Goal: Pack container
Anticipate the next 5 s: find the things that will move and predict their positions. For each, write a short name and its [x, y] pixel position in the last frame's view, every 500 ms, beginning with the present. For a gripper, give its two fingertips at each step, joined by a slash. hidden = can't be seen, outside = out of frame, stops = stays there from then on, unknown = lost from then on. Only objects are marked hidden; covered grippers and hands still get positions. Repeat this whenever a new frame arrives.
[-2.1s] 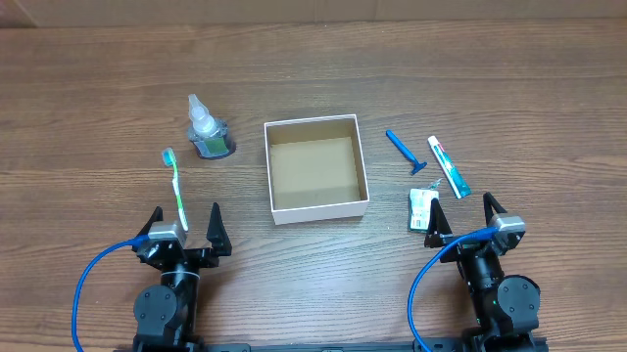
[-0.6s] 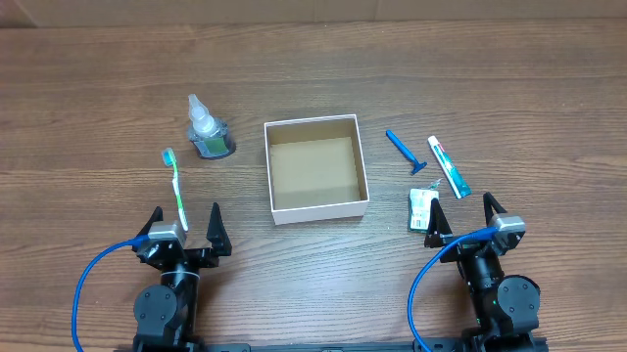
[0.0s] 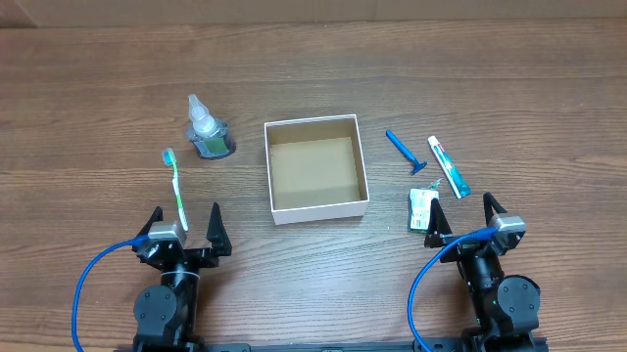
clear soap pump bottle: [209, 132] [209, 132] [209, 132] [209, 132] [209, 132] [209, 132] [209, 132] [209, 132] [209, 132] [207, 126] [204, 111]
robot's left gripper: [162, 209]/[214, 205] [162, 209]/[214, 205] [183, 207]/[231, 209] [216, 205]/[253, 222] [127, 148]/[192, 136] [137, 89]/[201, 79] [160, 97]/[216, 90] [169, 114]/[217, 106] [189, 112]/[211, 107] [194, 111]/[208, 107] [188, 91]/[203, 87]

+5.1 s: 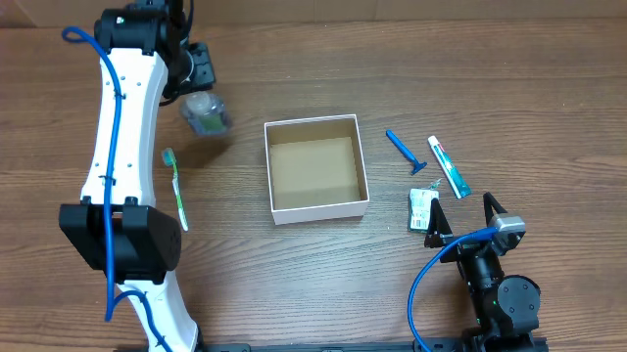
clear soap pump bottle: [204, 109] [253, 109] [279, 129] [291, 148] [277, 152] [277, 152] [277, 152] [277, 152] [277, 151] [275, 140] [272, 126]
white open cardboard box: [316, 168] [316, 168] [316, 168] [311, 167] [290, 160] [290, 160] [290, 160] [290, 160] [290, 160] [289, 157] [286, 150]
robot's left gripper: [189, 86]/[205, 82] [241, 77]/[259, 75] [281, 90]/[300, 88] [286, 95]/[306, 92] [278, 101]/[303, 95] [262, 108]/[292, 98] [229, 119]/[273, 97] [225, 122]/[264, 104] [240, 112]/[254, 105] [241, 110]/[254, 105] [250, 97]/[265, 92]

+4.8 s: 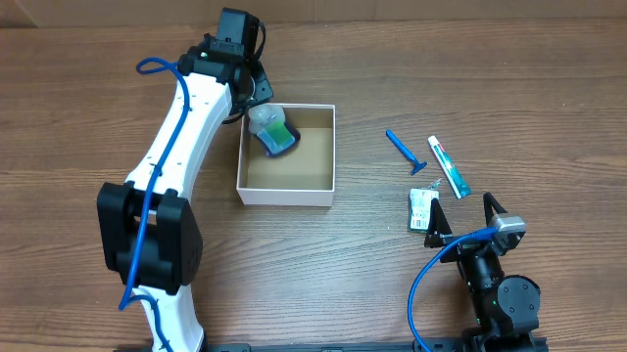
white open cardboard box: [287, 154] [284, 143] [284, 143] [284, 143] [284, 143] [284, 143] [284, 143] [285, 143] [286, 142] stops
robot's left gripper: [242, 98]/[257, 93] [262, 102]/[280, 98] [246, 99]/[284, 92] [152, 103]/[204, 82] [175, 152]/[178, 151] [203, 152]/[203, 152] [214, 154]/[214, 154] [227, 163]/[227, 163] [229, 173]/[229, 173] [237, 175]/[237, 175] [236, 175]/[236, 175]

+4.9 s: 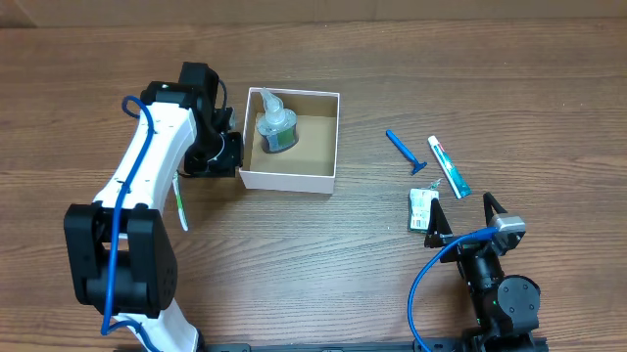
robot's left gripper: [234, 174]/[234, 174] [221, 169]/[221, 169] [284, 155]/[284, 155] [282, 154]/[282, 154] [278, 160]/[278, 160] [276, 160]/[276, 160] [271, 164]/[271, 164] [267, 172]/[267, 172] [274, 175]/[274, 175] [280, 182]/[280, 182] [278, 168]/[279, 168]

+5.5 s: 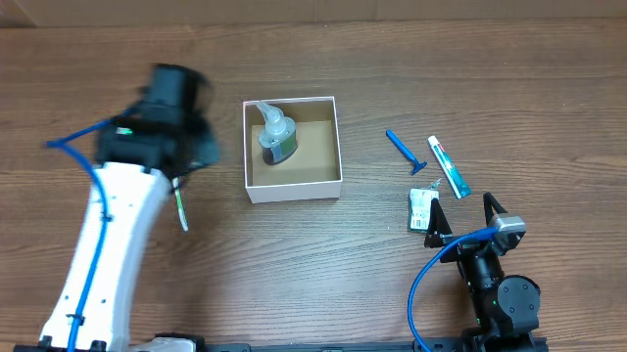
green and white toothbrush: [176, 188] [176, 188] [176, 188] [176, 188] [176, 188] [176, 188] [176, 188] [180, 184] [204, 149] [238, 132] [259, 134]
robot's left gripper: [183, 156]/[194, 151] [104, 173]/[150, 142] [146, 196]/[184, 174] [153, 204]/[192, 181] [153, 204]/[192, 180] [152, 188]/[191, 165] [173, 192]/[188, 184] [178, 187]/[178, 187] [180, 144]/[180, 143] [248, 130]/[251, 130] [258, 131]/[261, 130]

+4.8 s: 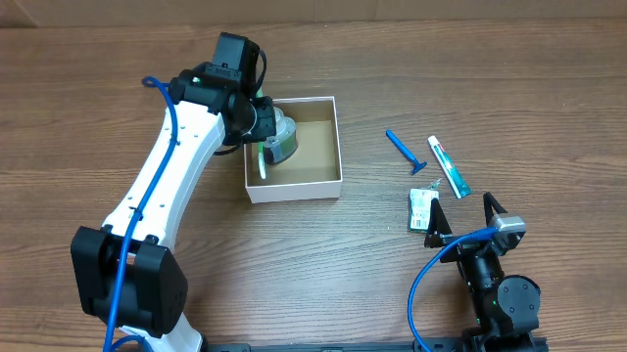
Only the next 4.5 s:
green and white toothbrush: [260, 131] [259, 138] [259, 143] [259, 148] stops
robot's left gripper: [258, 131]/[261, 131] [250, 131]/[264, 129] [248, 132]/[264, 129] [193, 144]/[212, 136] [135, 170]/[177, 140] stops
robot's right gripper: [435, 200]/[485, 195] [435, 200]/[485, 195] [435, 200]/[485, 195] [435, 200]/[485, 195] [435, 200]/[485, 195] [433, 201]/[481, 195] [429, 206]/[475, 202] [416, 192]/[463, 199] [401, 202]/[442, 208] [418, 207]/[436, 209]

